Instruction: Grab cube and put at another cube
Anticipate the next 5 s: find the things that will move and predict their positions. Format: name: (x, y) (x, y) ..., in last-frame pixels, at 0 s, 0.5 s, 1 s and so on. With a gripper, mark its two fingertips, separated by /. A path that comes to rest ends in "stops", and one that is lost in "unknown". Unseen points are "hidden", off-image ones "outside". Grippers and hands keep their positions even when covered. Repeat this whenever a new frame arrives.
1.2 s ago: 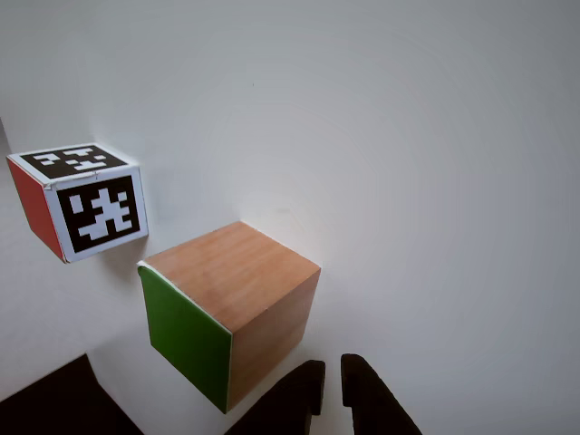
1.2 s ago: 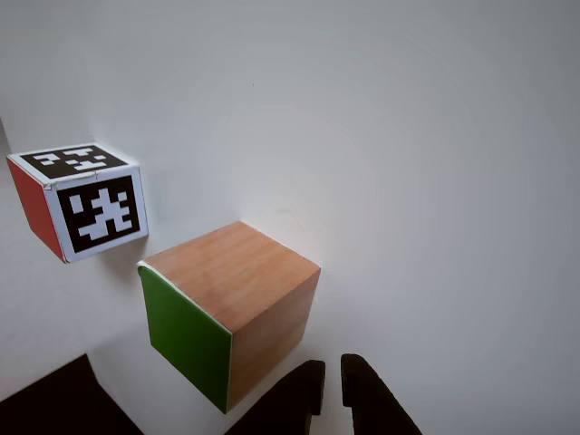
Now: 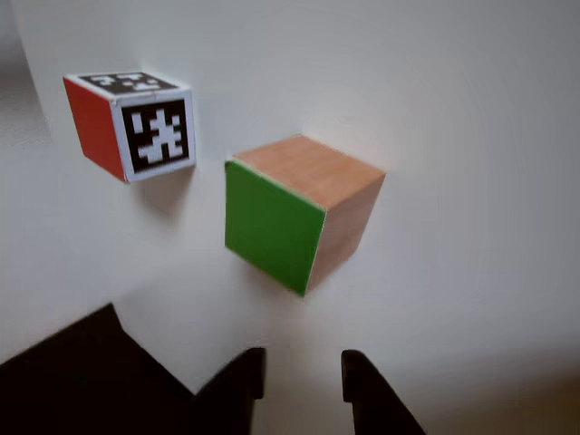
wooden cube with green top: (298, 208) (283, 209) (202, 276) (197, 344) (219, 378) (249, 395) (253, 397) stops
black robot gripper: (258, 348)/(350, 351) (118, 358)/(351, 348) (92, 361)/(351, 347) (83, 366)/(351, 348) (110, 362)/(351, 349) (154, 354)/(352, 350) (159, 353)/(352, 350) stops

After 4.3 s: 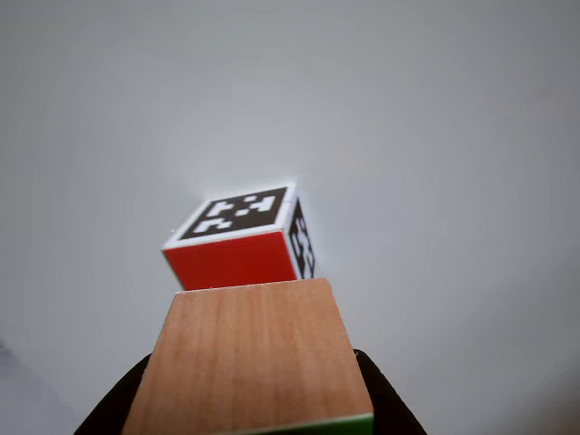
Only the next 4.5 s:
wooden cube with green top: (253, 397) (253, 397) (253, 397) (218, 370) (243, 196) (255, 96) (232, 112) (142, 114) (0, 117) (0, 158)
black robot gripper: (159, 353)/(352, 350) (159, 353)/(352, 350) (159, 353)/(352, 350) (81, 369)/(350, 349) (33, 381)/(350, 349) (45, 379)/(349, 351) (84, 368)/(348, 352) (184, 357)/(348, 353) (326, 363)/(348, 355) (326, 363)/(348, 355)

